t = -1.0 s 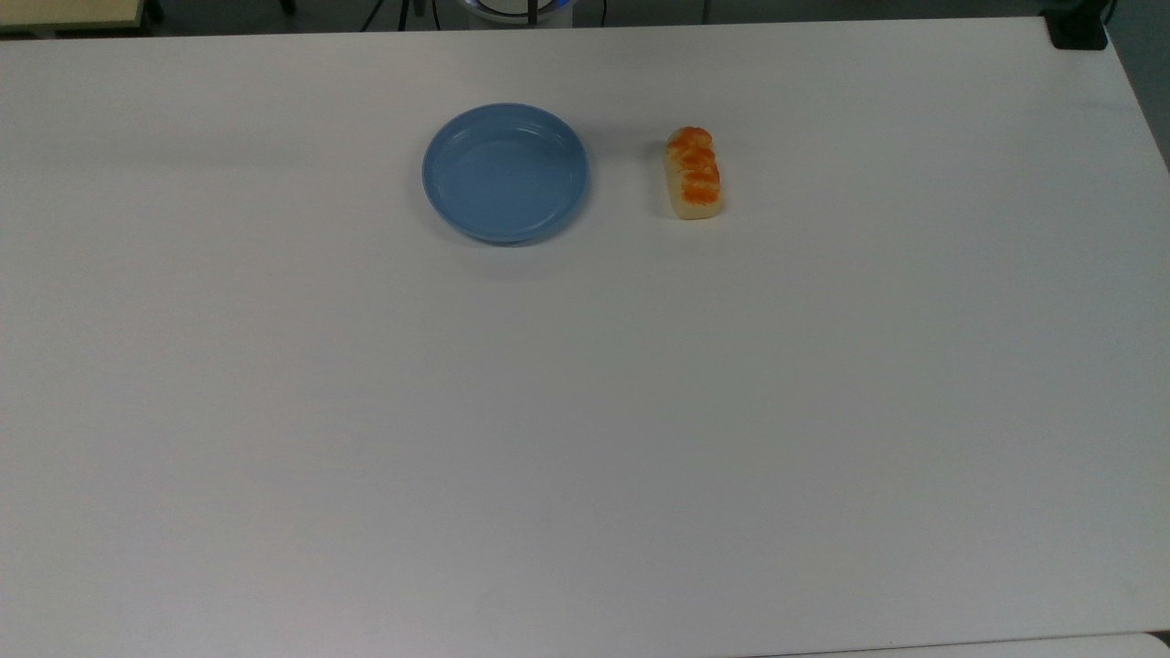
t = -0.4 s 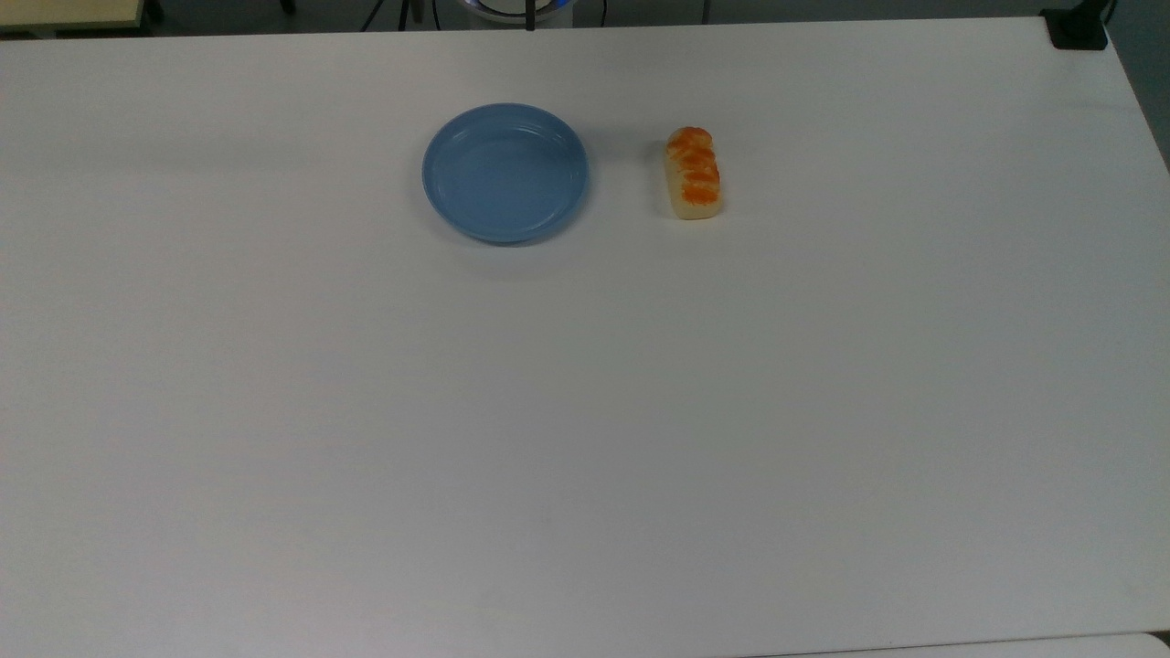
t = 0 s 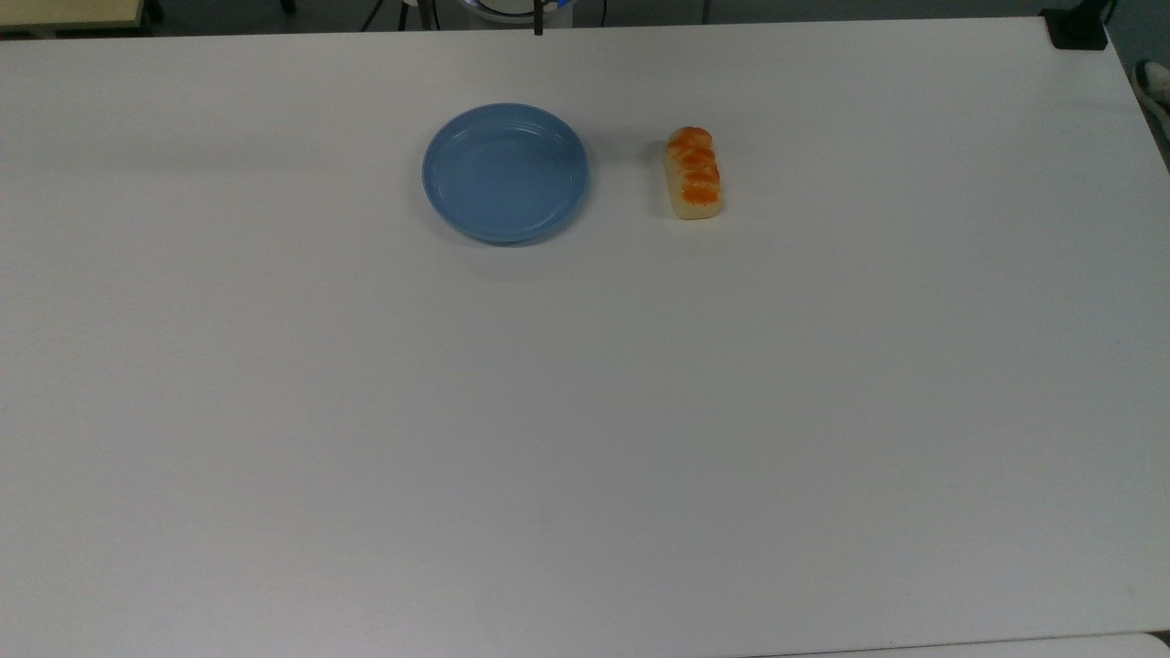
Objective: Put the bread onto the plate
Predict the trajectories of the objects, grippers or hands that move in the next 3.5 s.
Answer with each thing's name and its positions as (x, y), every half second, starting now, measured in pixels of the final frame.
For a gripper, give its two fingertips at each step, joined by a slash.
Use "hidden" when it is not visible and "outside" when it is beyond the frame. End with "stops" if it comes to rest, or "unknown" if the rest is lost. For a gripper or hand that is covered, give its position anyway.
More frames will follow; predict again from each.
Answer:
golden bread roll: (693, 174) (693, 174) (693, 174) (693, 174) (701, 173) (648, 159) (549, 166) (508, 177)
gripper: (434, 25)/(534, 28) (552, 100)/(637, 88) (631, 145)/(704, 142) (674, 165)/(743, 162) (691, 174)/(719, 173) (640, 154)/(663, 153) (514, 161)/(540, 162) (479, 176)/(536, 178)

